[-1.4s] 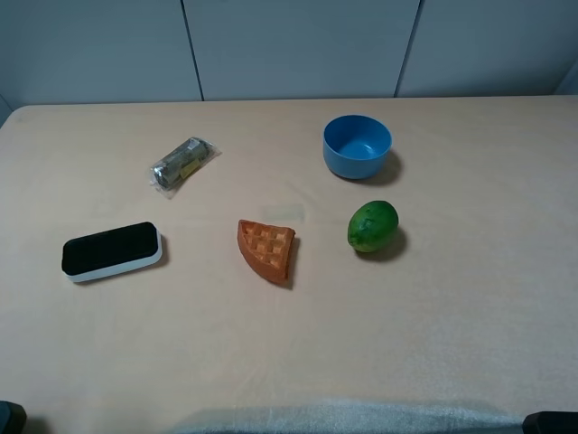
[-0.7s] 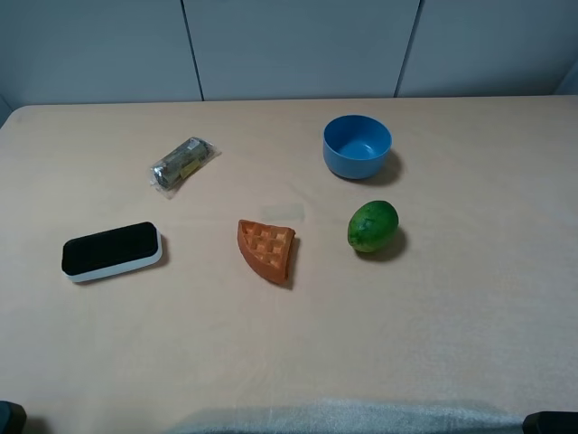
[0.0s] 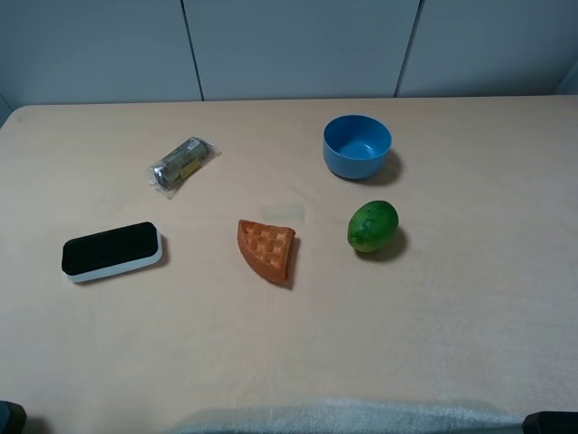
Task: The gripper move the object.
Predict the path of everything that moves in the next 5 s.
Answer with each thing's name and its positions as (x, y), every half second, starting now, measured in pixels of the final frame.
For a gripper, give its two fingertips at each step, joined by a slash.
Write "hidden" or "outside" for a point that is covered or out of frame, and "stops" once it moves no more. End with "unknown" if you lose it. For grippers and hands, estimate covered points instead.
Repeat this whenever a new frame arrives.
black robot gripper: outside outside outside outside outside (466, 165)/(543, 195) (387, 181)/(459, 209) (338, 199)/(406, 222) (342, 215)/(408, 233) (340, 216)/(404, 236) (338, 220)/(400, 242)

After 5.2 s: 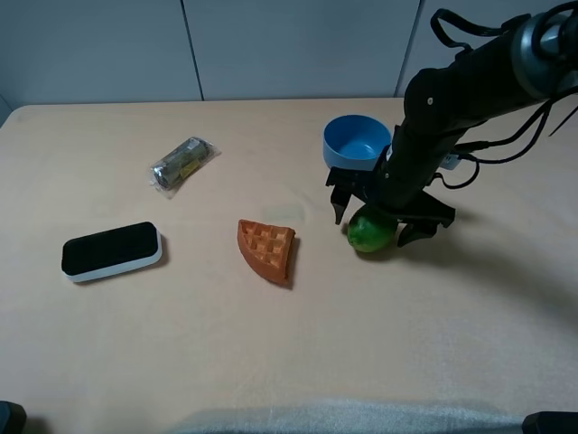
green lime: (373, 226) (373, 227) (374, 229) (384, 215) (411, 185) (469, 128) (527, 37) (486, 72) (457, 120) (447, 139) (442, 155)
black robot gripper: (338, 223)/(399, 245) (343, 225)/(396, 243) (347, 228)/(395, 242) (356, 217)/(407, 223) (379, 190)/(436, 187) (433, 136)/(495, 130) (486, 47)/(553, 44) (453, 82)/(509, 79) (429, 131)/(476, 127) (422, 149)/(466, 146) (419, 165)/(461, 159)

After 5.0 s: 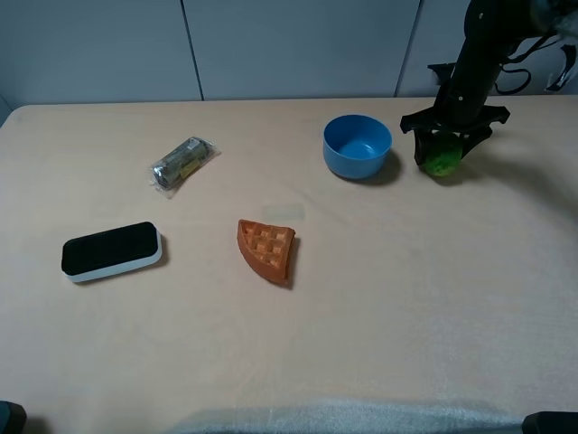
black robot gripper: (419, 165)/(461, 159) (420, 165)/(462, 158) (421, 165)/(463, 158) (420, 165)/(465, 156) (415, 164)/(468, 153) (442, 98)/(506, 87) outside outside outside outside outside

